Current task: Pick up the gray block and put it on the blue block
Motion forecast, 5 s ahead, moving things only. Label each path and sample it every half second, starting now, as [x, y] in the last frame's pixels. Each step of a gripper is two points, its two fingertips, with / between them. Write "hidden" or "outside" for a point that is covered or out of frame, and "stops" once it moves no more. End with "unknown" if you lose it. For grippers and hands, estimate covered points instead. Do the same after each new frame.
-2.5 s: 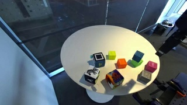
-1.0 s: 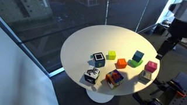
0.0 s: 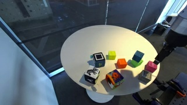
gripper: [164, 56]/[156, 63] [164, 54]/[156, 61] [164, 57]/[156, 64] [162, 61]/[155, 69] [156, 64]/[150, 71] [151, 66]/[145, 74] [149, 66]/[144, 74] [148, 68]/[143, 76] [148, 69]/[143, 77] [148, 72]/[143, 79] [147, 74]/[144, 78]

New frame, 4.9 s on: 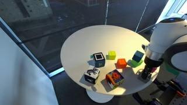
gray block: [145, 77] [146, 73] [146, 69] [146, 64] [146, 58] [148, 55] [149, 53] [146, 51] [144, 51] [143, 52] [143, 51]
gripper: [147, 74]/[144, 79] [148, 72]/[145, 76] [149, 66]/[146, 71] [149, 61]/[145, 65] [149, 56]/[144, 59] [151, 52]/[146, 55] [153, 51]/[147, 53] [150, 49]/[144, 50] [148, 49]/[142, 51] [147, 50]/[141, 52] [149, 48]/[139, 51]

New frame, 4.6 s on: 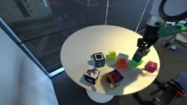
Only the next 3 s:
gripper: [147, 50]/[141, 52] [149, 48]/[139, 51] [154, 48]/[143, 52] [166, 47]/[154, 52] [176, 40]/[163, 46] [182, 31]/[169, 37] [182, 30]/[170, 36]

